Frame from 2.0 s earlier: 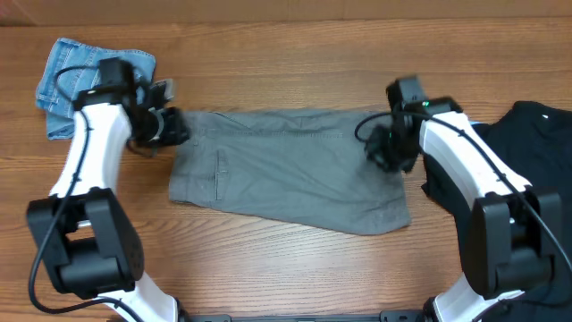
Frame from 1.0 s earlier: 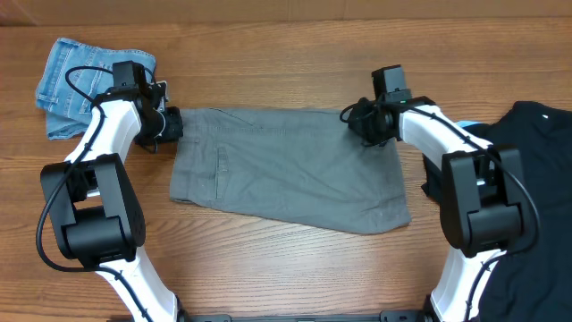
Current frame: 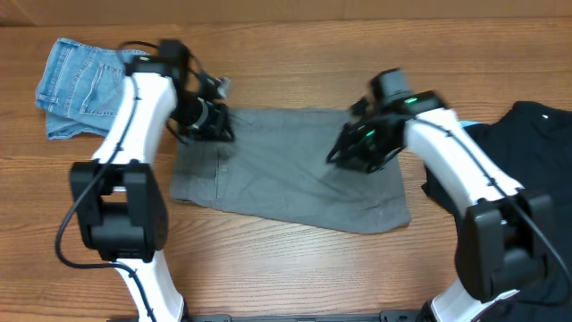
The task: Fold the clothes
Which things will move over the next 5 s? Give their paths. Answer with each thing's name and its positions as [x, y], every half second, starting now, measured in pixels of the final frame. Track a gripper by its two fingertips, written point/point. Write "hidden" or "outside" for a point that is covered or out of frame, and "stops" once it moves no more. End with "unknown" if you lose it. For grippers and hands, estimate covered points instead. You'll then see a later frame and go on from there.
grey shorts: [291, 166] [291, 167] [285, 170] [290, 171] [295, 173] [305, 174] [305, 174] [306, 174] [308, 174] [309, 174] [270, 165]
robot's left gripper: [231, 142]/[237, 142] [228, 195]/[231, 195] [209, 190]/[214, 189] [236, 144]/[245, 144] [203, 172]/[209, 172] [168, 166]/[187, 159] [171, 170]/[203, 157] [189, 169]/[212, 159] [193, 173]/[213, 163] [210, 175]/[214, 173] [179, 171]/[179, 171]
robot's right gripper: [324, 166]/[333, 169] [331, 227]/[337, 229] [331, 217]/[338, 219] [297, 167]/[304, 168] [353, 200]/[357, 203] [356, 171]/[367, 177] [318, 180]/[326, 182] [320, 189]/[326, 191] [321, 189]/[327, 190] stops

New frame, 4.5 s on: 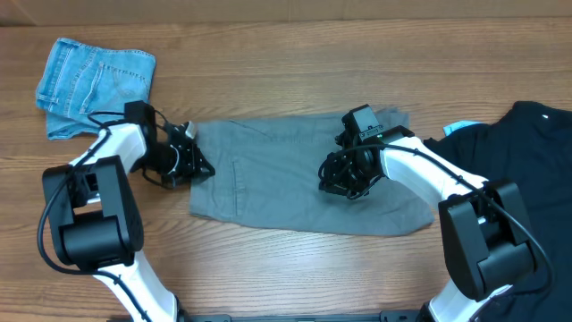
grey shorts: [309, 174] [270, 165] [231, 157] [249, 166] [267, 175] [273, 177] [277, 178] [276, 177] [274, 176] [288, 180] [305, 184]
robot's left gripper: [210, 175]/[214, 173] [179, 171]/[179, 171] [149, 126]/[150, 126] [235, 131]/[238, 131] [269, 156]/[272, 157] [277, 171]/[282, 172] [295, 171]/[311, 172] [261, 163]/[281, 162] [224, 149]/[247, 148] [224, 147]/[250, 146] [228, 146]/[254, 146]
robot's right gripper: [321, 187]/[326, 189] [325, 188]/[328, 189] [344, 163]/[348, 165] [347, 163]/[352, 165] [349, 164]/[353, 167] [353, 166]/[359, 169] [353, 166]/[360, 169] [324, 174]/[345, 179] [294, 216]/[303, 215] [323, 213]/[323, 213] [356, 212]/[368, 214]

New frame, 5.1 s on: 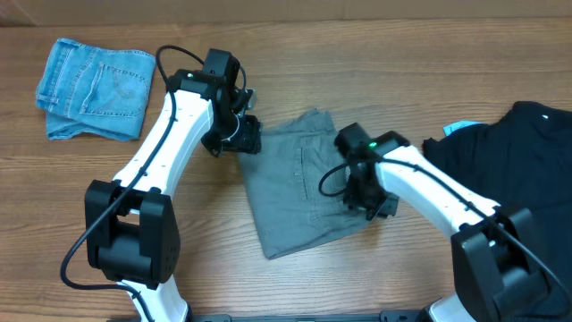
grey shorts: [308, 184] [310, 184] [312, 185] [316, 186] [321, 178] [323, 173] [323, 173] [322, 173] [327, 167] [335, 157] [338, 153]
robot's left gripper: [234, 147]/[259, 149] [269, 143]/[287, 151] [253, 165]/[271, 173] [239, 161]/[265, 168] [240, 158]/[269, 166] [240, 160]/[268, 167] [251, 130]/[277, 138] [256, 151]/[279, 158] [256, 140]/[283, 150] [256, 138]/[284, 148] [262, 146]/[277, 152]
robot's right gripper: [363, 210]/[375, 213] [334, 182]/[347, 184] [341, 226]/[343, 227] [340, 196]/[342, 197] [329, 157]/[329, 157] [341, 143]/[341, 143] [344, 189]/[344, 189] [347, 207]/[347, 207] [355, 220]/[355, 220] [386, 168]/[389, 171] [349, 189]/[352, 191]

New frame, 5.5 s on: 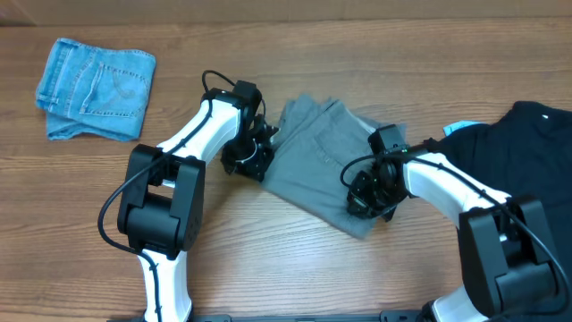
grey shorts: [333, 164] [344, 177] [347, 177] [349, 177] [351, 177] [353, 176] [355, 175] [324, 160] [243, 74] [163, 40] [144, 35]
robot's left gripper: [259, 179]/[259, 179] [238, 187]/[252, 190] [259, 160]/[288, 160] [276, 176]/[304, 168] [296, 183]/[323, 176] [309, 177]/[326, 173] [317, 175]/[318, 175] [292, 143]/[293, 143] [218, 50]/[219, 50] [134, 10]/[135, 9] outside
robot's right gripper: [352, 212]/[353, 213] [383, 212]/[387, 215] [357, 181]/[366, 186] [347, 193]/[356, 197] [348, 192]/[355, 197] [348, 192]/[355, 197] [351, 200]/[357, 204] [356, 191]/[363, 196] [357, 184]/[365, 188] stops

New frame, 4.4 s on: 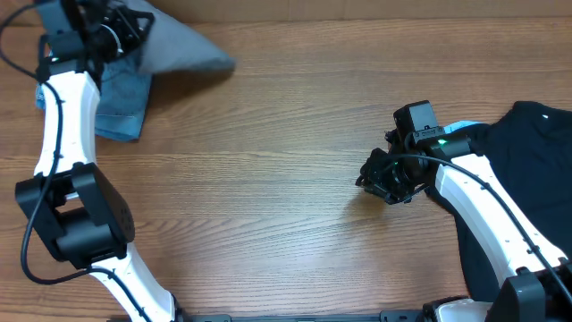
grey shorts: [167, 41] [148, 36] [128, 32] [109, 27] [100, 20] [114, 18] [139, 19] [178, 15] [173, 18] [136, 26] [125, 38]
robot's left gripper: [146, 16]/[147, 16] outside outside outside outside outside outside outside outside outside [98, 8]/[102, 8]
robot's right gripper: [357, 184]/[365, 188] [355, 185]/[363, 190] [352, 191]/[360, 196] [337, 206]/[346, 210] [335, 205]/[344, 209] [335, 205]/[344, 209] [333, 203]/[343, 207] [331, 196]/[341, 201] [330, 194]/[340, 199] [329, 196]/[339, 201] [328, 199]/[338, 204]

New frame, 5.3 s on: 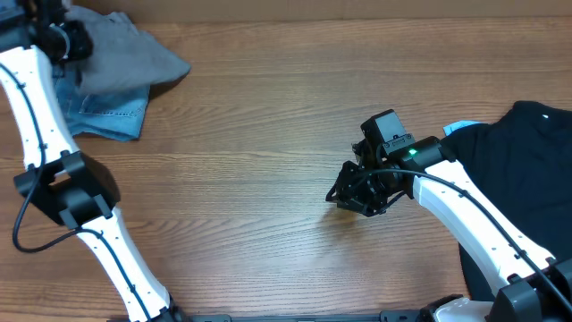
grey shorts: [120, 55] [95, 81] [97, 87] [98, 88] [100, 90] [95, 91] stops
robot's left gripper: [83, 45]/[86, 45] [31, 95]/[45, 87] [17, 80]/[37, 69] [54, 85]/[55, 84] [59, 102]/[69, 95] [41, 35]/[80, 37] [128, 87]/[191, 114] [123, 143]/[192, 163] [138, 129]/[203, 146] [149, 120]/[210, 136] [154, 116]/[213, 131]
robot's right gripper: [328, 199]/[338, 204] [328, 199]/[338, 204] [327, 198]/[338, 203] [326, 196]/[336, 200] [326, 195]/[336, 199] [346, 142]/[358, 144] [372, 143]/[403, 145] [363, 142]/[409, 144] [363, 151]/[409, 154] [373, 127]/[425, 121] [393, 152]/[445, 139]

